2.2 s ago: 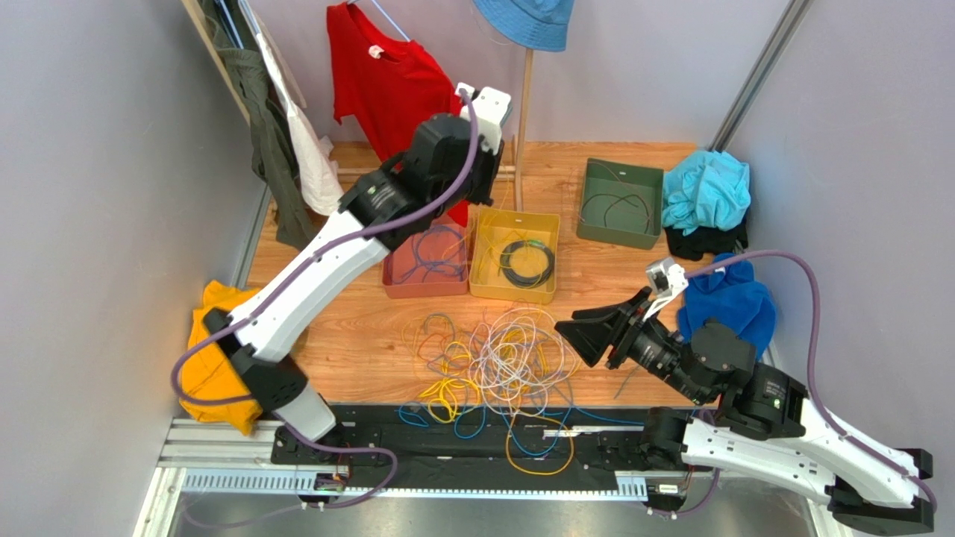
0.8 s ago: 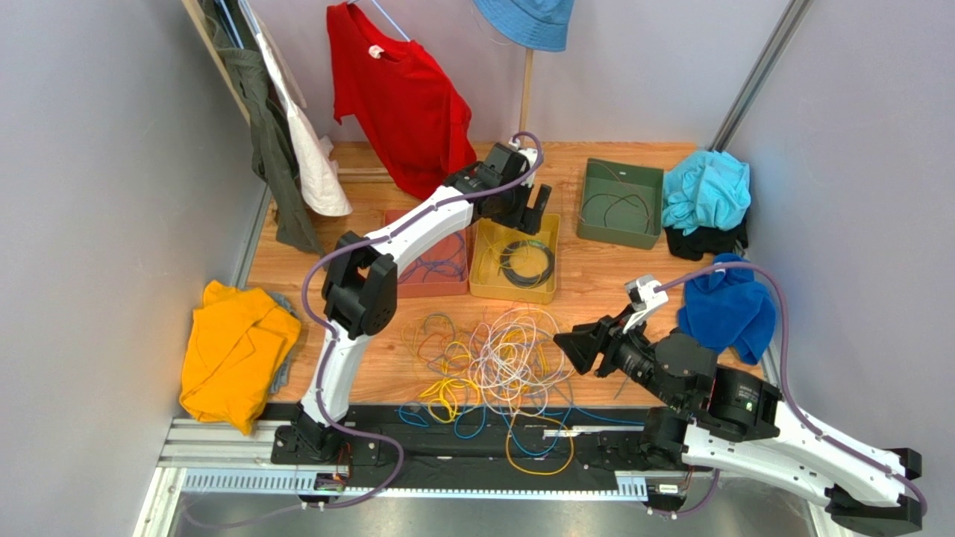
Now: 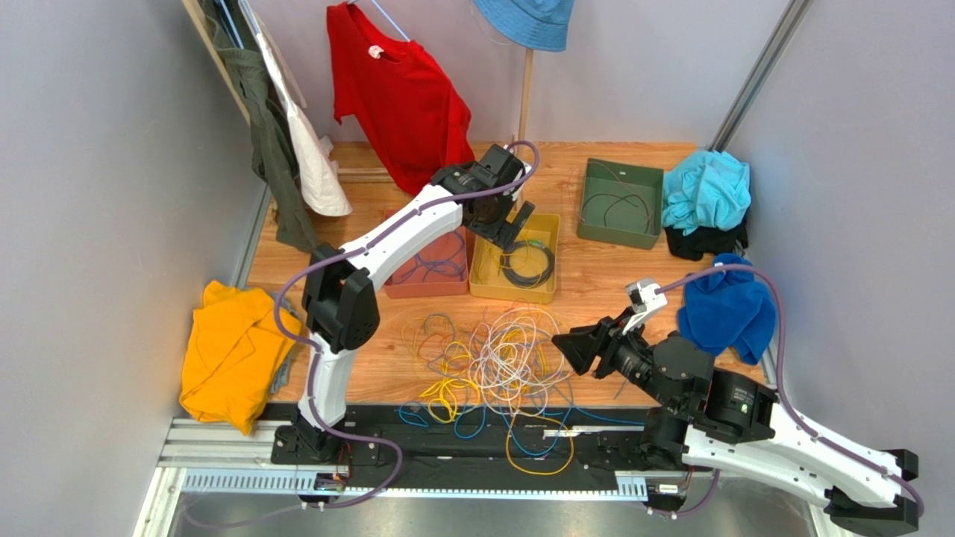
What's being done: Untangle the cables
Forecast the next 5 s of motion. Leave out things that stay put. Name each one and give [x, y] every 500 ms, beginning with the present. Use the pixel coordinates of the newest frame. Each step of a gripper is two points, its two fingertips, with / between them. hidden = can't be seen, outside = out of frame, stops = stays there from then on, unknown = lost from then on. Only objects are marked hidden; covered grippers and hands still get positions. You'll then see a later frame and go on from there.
light blue cable: [455, 397] [455, 397] [455, 397] [455, 397] [458, 390] [470, 359] [469, 368] [472, 370] [488, 346] [491, 309] [475, 271]
thin yellow cable: [449, 392] [449, 392] [449, 392] [450, 394] [448, 392] [429, 356] [438, 359] [449, 363] [448, 380] [444, 396] [439, 400]
white cable: [521, 359] [521, 359] [521, 359] [521, 359] [518, 358] [505, 354] [500, 361] [504, 368] stops
coiled yellow cable: [451, 398] [451, 398] [451, 398] [451, 399] [450, 396] [430, 363] [433, 379] [445, 381] [440, 391] [436, 402] [433, 406]
pink cable: [466, 354] [466, 354] [466, 354] [466, 354] [468, 352] [467, 329] [472, 336] [475, 345] [481, 354] [482, 363] [468, 380]
robot's left gripper: [470, 224]/[504, 244] [490, 205]/[525, 224] [459, 329]/[490, 351] [445, 354]/[478, 369] [467, 377]/[467, 377] [441, 286]/[441, 286] [460, 298]/[460, 298] [468, 301]/[468, 301] [461, 305]/[464, 307] [417, 334]/[455, 352] [405, 368]/[439, 379]
robot's right gripper: [554, 338]/[570, 331] [553, 338]/[569, 332] [557, 343]/[573, 338] [553, 351]/[568, 347] [554, 353]/[569, 349] [547, 353]/[562, 349] [503, 340]/[514, 330] [468, 349]/[479, 336] [488, 324]/[488, 324] [530, 269]/[530, 269] [486, 197]/[486, 197]

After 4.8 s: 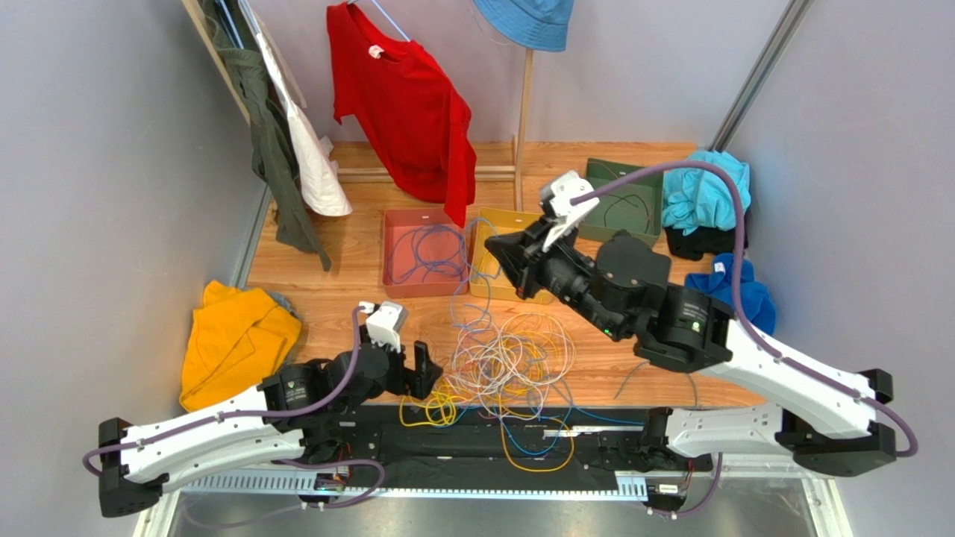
light blue cable: [476, 289] [473, 242] [484, 300] [446, 256] [435, 257] stops
thin yellow cable: [439, 400] [439, 400] [436, 397] [436, 397] [436, 397] [436, 397] [436, 397] [437, 366] [441, 254] [479, 220] [511, 247]
pink cable: [476, 365] [455, 403] [448, 398] stops
robot's left gripper: [406, 356]/[441, 368] [405, 361]/[439, 370] [379, 344]/[417, 346] [353, 346]/[384, 339] [361, 350]/[394, 346] [361, 349]/[395, 346] [385, 352]/[423, 353] [429, 365]/[433, 366] [440, 267]/[440, 267] [467, 202]/[467, 202] [499, 221]/[499, 221]
robot's right gripper: [490, 238]/[490, 238] [507, 185]/[507, 185] [498, 258]/[498, 258] [454, 206]/[454, 206] [428, 208]/[428, 208] [418, 247]/[445, 232] [481, 279]/[511, 266] [513, 317]/[540, 307] [526, 323]/[548, 313] [523, 340]/[543, 327] [574, 328]/[596, 320]

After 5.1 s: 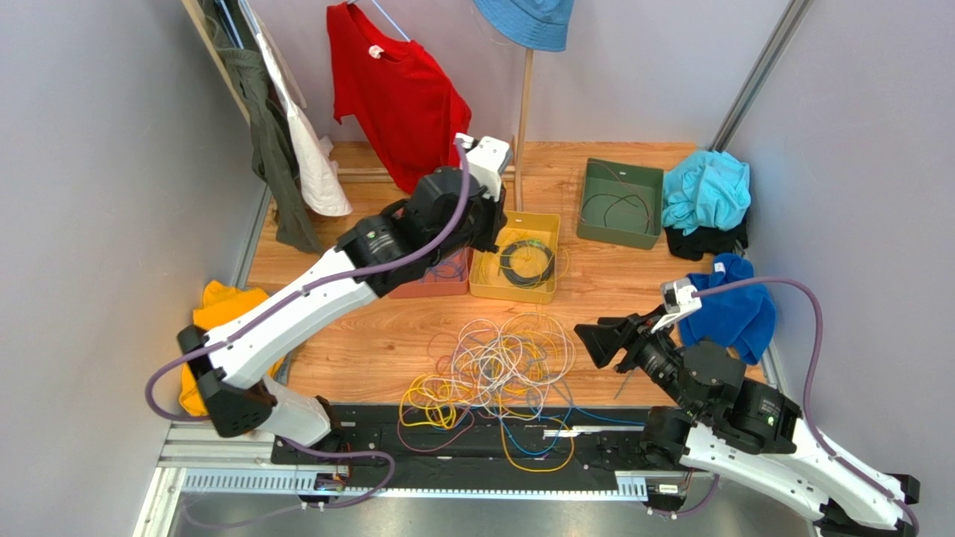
robot's left gripper: [505, 219]/[505, 219] [529, 207]/[529, 207] [515, 224]/[515, 224] [506, 249]/[506, 249] [520, 224]/[520, 224] [511, 232]/[511, 232] [513, 204]/[513, 204] [518, 209]/[518, 209] [519, 227]/[519, 227] [515, 227]/[515, 227] [521, 216]/[521, 216]

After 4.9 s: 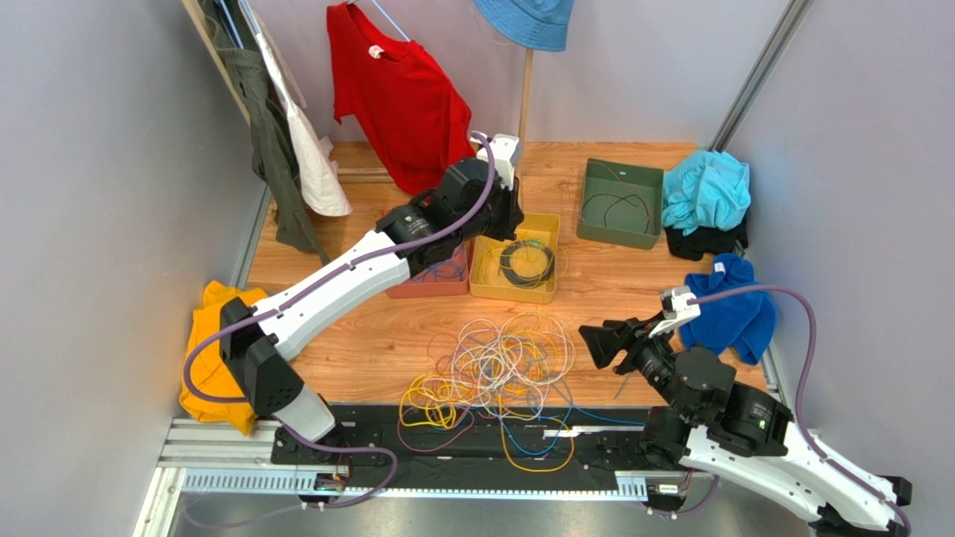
long yellow cable: [525, 355] [525, 355] [525, 355] [525, 355] [525, 355] [525, 355] [525, 355] [525, 355] [525, 355] [518, 351] [507, 348]
robot's left gripper: [520, 215]/[520, 215] [520, 219]/[520, 219] [516, 227]/[516, 227] [481, 228]/[519, 237] [434, 298]/[470, 306] [424, 370]/[448, 373] [417, 380]/[445, 381] [420, 378]/[447, 380] [417, 378]/[443, 380] [415, 379]/[441, 381] [417, 361]/[441, 364]
robot's right gripper: [582, 328]/[604, 322] [582, 328]/[604, 322] [579, 328]/[602, 323] [578, 328]/[600, 323] [572, 335]/[593, 330] [564, 341]/[584, 336] [548, 351]/[571, 347] [550, 331]/[570, 329] [538, 318]/[547, 318] [526, 315]/[526, 315] [517, 313]/[517, 313]

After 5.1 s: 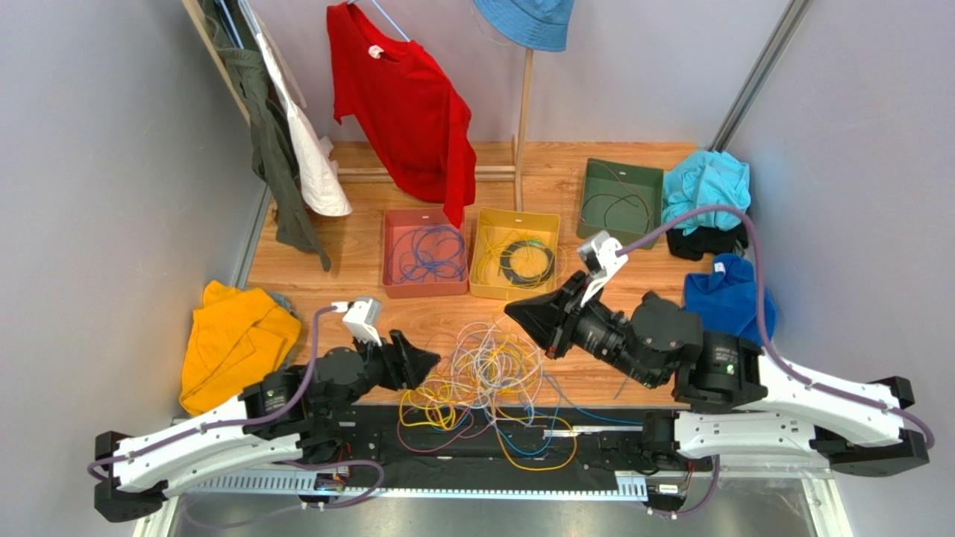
long yellow cable: [506, 348] [549, 262] [513, 318] [504, 338] [503, 340] [503, 340] [503, 340] [449, 261] [463, 205] [464, 201] [474, 208]
robot's left gripper: [415, 351]/[439, 355] [411, 338]/[435, 343] [415, 325]/[442, 339] [439, 320]/[457, 347] [465, 333]/[470, 372] [476, 329]/[477, 375] [488, 327]/[488, 327] [465, 209]/[465, 209] [473, 108]/[473, 108] [463, 90]/[463, 90] [470, 104]/[470, 104]
robot's right gripper: [509, 305]/[509, 305] [564, 207]/[564, 207] [511, 245]/[511, 245] [480, 281]/[480, 281] [482, 276]/[482, 276] [473, 280]/[473, 280] [480, 286]/[484, 281] [551, 289]/[573, 271] [532, 323]/[555, 307] [486, 329]/[512, 311] [482, 287]/[488, 285]

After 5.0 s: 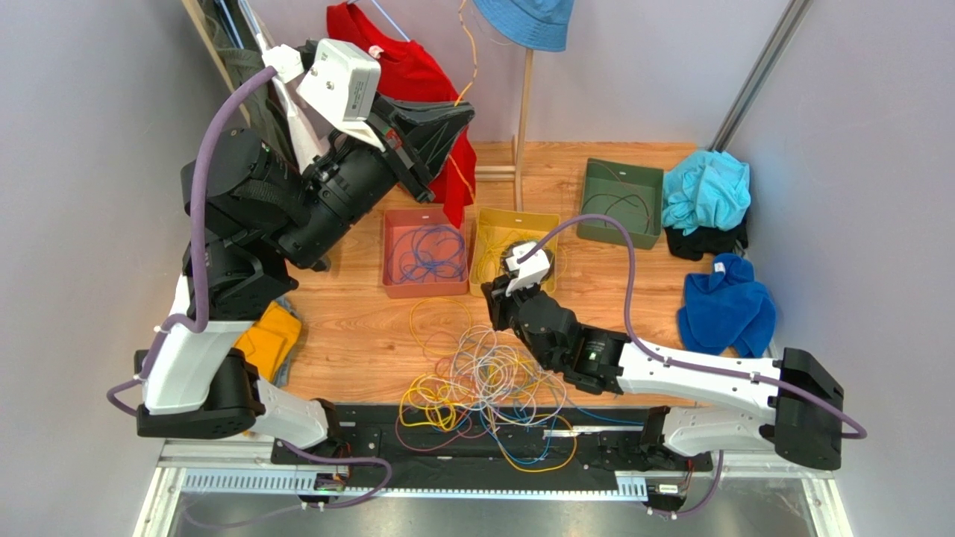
long yellow cable: [475, 209] [500, 204] [528, 242] [531, 254] [512, 263] [499, 267] [495, 267] [494, 266] [498, 273] stops
robot's left gripper: [469, 106]/[469, 106] [423, 202]/[423, 202] [406, 288]/[447, 299] [388, 321]/[425, 327] [393, 344]/[428, 348] [399, 349]/[433, 354] [403, 351]/[437, 356] [405, 351]/[438, 357] [405, 358]/[438, 363] stops
robot's right gripper: [484, 285]/[486, 284] [539, 245]/[539, 245] [551, 217]/[551, 217] [550, 206]/[550, 206] [535, 204]/[535, 204] [511, 201]/[511, 201] [496, 191]/[496, 191] [485, 182]/[485, 182] [487, 221]/[487, 221] [503, 234]/[507, 233] [492, 237]/[513, 234]

